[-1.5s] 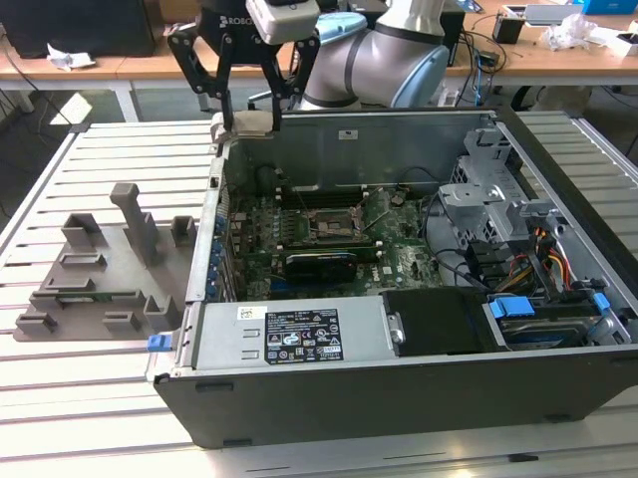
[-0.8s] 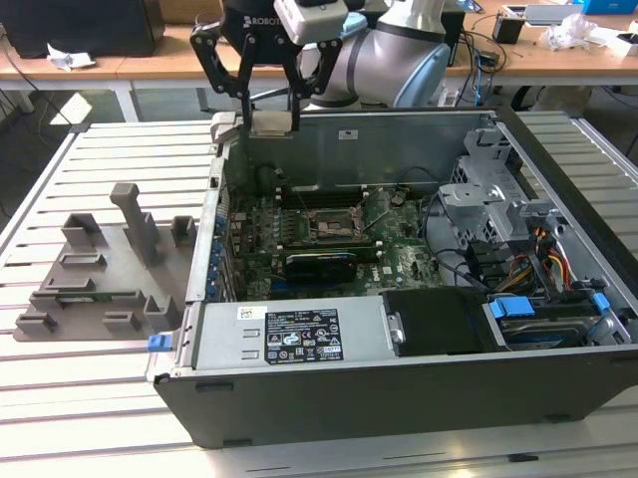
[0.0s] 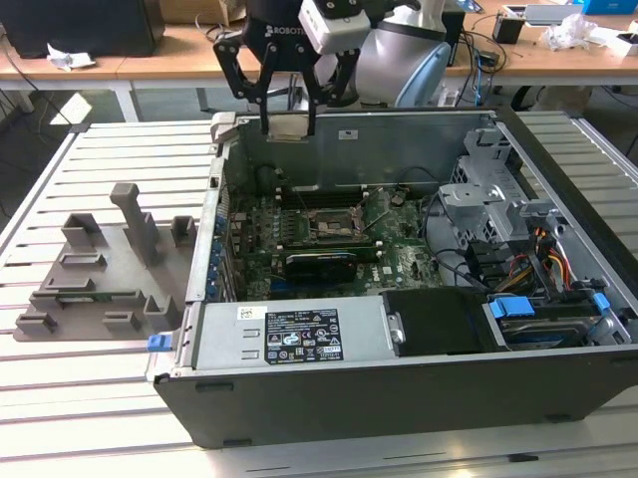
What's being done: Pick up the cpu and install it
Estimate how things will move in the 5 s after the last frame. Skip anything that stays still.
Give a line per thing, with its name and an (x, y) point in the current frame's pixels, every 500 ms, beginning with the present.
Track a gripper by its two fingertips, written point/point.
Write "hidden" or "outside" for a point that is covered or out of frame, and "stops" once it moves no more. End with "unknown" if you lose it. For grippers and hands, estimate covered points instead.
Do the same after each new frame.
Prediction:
silver square CPU chip: (288, 127) (294, 130) (299, 132) (305, 134) (311, 136) (318, 139) (327, 142) (335, 144) (340, 146) (343, 150) (343, 159)
gripper: (314, 133)/(275, 132) (319, 133)/(280, 131) (322, 135)/(285, 134) (329, 138)/(293, 138) (334, 141)/(298, 140) (341, 143)/(305, 142) (350, 147)/(315, 146) (358, 149)/(323, 148) (362, 151)/(328, 151) (365, 154)/(331, 153) (367, 159)/(334, 159)

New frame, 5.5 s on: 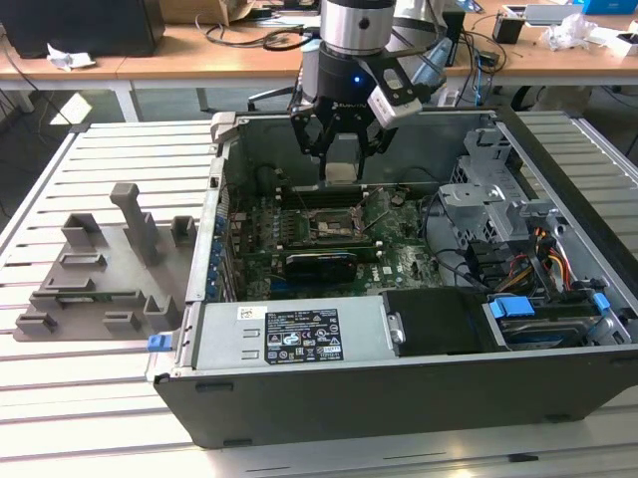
gripper: (360, 178)/(329, 178) (360, 184)/(329, 184) (359, 187)/(329, 188) stops

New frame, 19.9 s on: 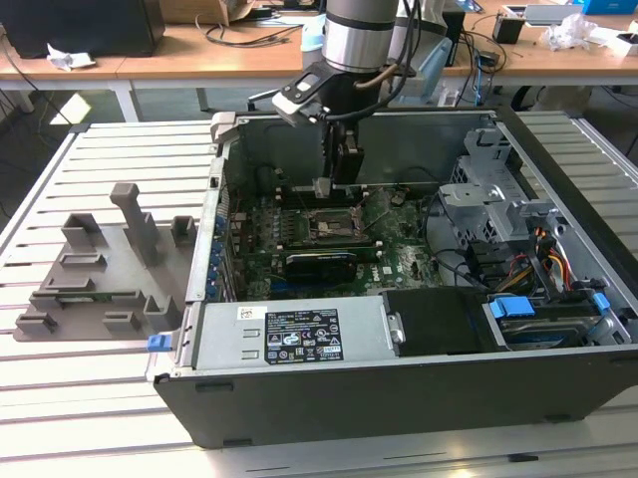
silver square CPU chip: (328, 187) (332, 188) (335, 188) (338, 188) (337, 190) (335, 193) (335, 195) (335, 197) (335, 199) stops
gripper: (339, 201)/(335, 183) (339, 201)/(335, 183) (350, 202)/(346, 185) (350, 202)/(346, 185) (349, 202)/(345, 184) (346, 208)/(342, 190) (346, 209)/(342, 191) (345, 211)/(341, 193) (345, 213)/(341, 195) stops

